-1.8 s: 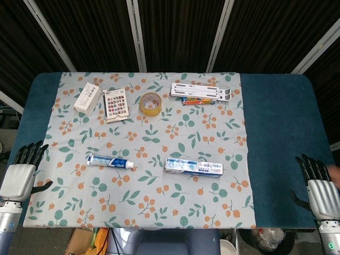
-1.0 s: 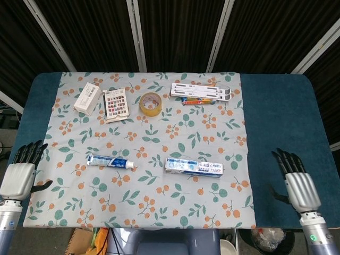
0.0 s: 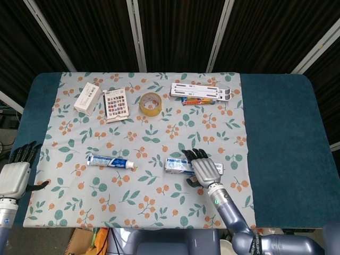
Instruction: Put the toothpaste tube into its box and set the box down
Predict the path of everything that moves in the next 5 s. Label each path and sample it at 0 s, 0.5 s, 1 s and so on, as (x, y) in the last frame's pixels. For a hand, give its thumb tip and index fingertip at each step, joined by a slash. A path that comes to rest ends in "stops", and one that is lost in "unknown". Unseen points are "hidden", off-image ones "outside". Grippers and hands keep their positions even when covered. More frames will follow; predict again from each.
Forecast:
blue and white toothpaste tube: (110, 161) (110, 161) (110, 161) (110, 161) (110, 161) (110, 163) (110, 155) (112, 125) (140, 130) (164, 136) (178, 139)
blue and white toothpaste box: (194, 167) (194, 167) (200, 166) (215, 163) (225, 161) (228, 159) (230, 157) (234, 161) (231, 166) stops
left robot hand: (48, 182)/(42, 144) (49, 181)/(42, 144) (52, 180)/(45, 143) (63, 175)/(61, 141) (91, 165)/(95, 144) (102, 167)/(108, 149) (101, 160)/(109, 142) (99, 129)/(108, 110) (130, 133)/(141, 115) (157, 138)/(169, 121) (176, 144)/(188, 127)
right robot hand: (187, 180)/(182, 150) (191, 178)/(190, 154) (199, 175)/(200, 156) (212, 171)/(215, 152) (220, 167)/(224, 148) (223, 165)/(228, 146) (225, 164)/(230, 146) (231, 168)/(235, 150) (227, 173)/(231, 155) stops

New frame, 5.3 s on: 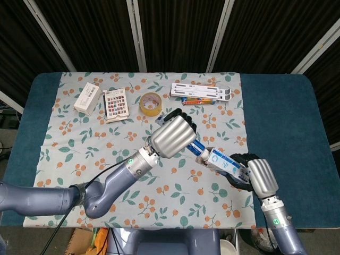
blue and white toothpaste tube: (183, 138) (194, 140) (208, 133) (216, 117) (228, 108) (238, 102) (274, 95) (321, 96) hidden hidden hidden
blue and white toothpaste box: (230, 167) (227, 165) (231, 161) (231, 156) (233, 151) (241, 146) (269, 135) (300, 136) (295, 137) (293, 137) (287, 140)
left robot hand: (184, 146)/(195, 128) (198, 151)/(209, 133) (206, 137)/(227, 131) (202, 118)/(243, 116) (215, 111)/(253, 116) (205, 114)/(246, 111) (137, 128)/(160, 92) (78, 150)/(81, 125) (65, 170)/(65, 144) (67, 172)/(67, 146) (67, 172)/(67, 146)
right robot hand: (226, 175)/(231, 156) (225, 174)/(230, 155) (220, 161)/(232, 141) (223, 154)/(237, 135) (230, 158)/(244, 133) (240, 154)/(254, 131) (264, 140)/(285, 126) (293, 142)/(314, 128) (287, 142)/(293, 120) (285, 141)/(293, 122) (280, 142)/(288, 121)

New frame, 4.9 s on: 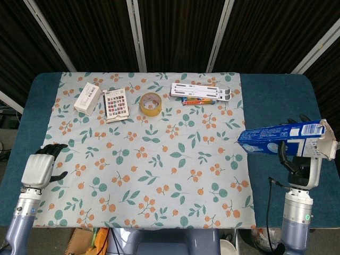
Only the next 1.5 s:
blue and white toothpaste box: (288, 140) (282, 143) (249, 161) (222, 168)
right robot hand: (282, 142)/(289, 119) (275, 143)/(284, 128) (241, 161)/(252, 146) (216, 172)/(223, 150)

